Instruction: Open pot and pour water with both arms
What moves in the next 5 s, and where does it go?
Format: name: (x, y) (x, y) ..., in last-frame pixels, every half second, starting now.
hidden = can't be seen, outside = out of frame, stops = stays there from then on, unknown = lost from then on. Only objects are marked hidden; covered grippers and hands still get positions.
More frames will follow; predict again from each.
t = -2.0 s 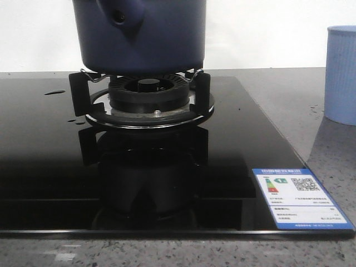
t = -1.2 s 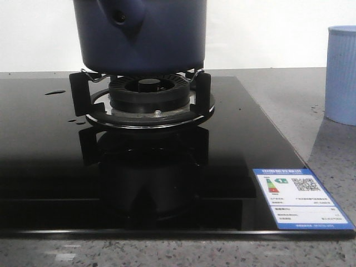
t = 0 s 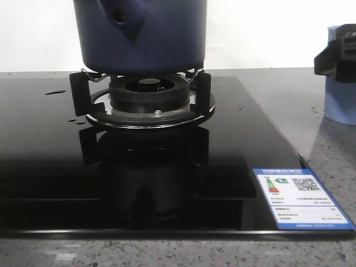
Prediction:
light blue ribbed cup: (341, 76) (330, 44) hidden hidden hidden hidden hidden hidden hidden hidden hidden

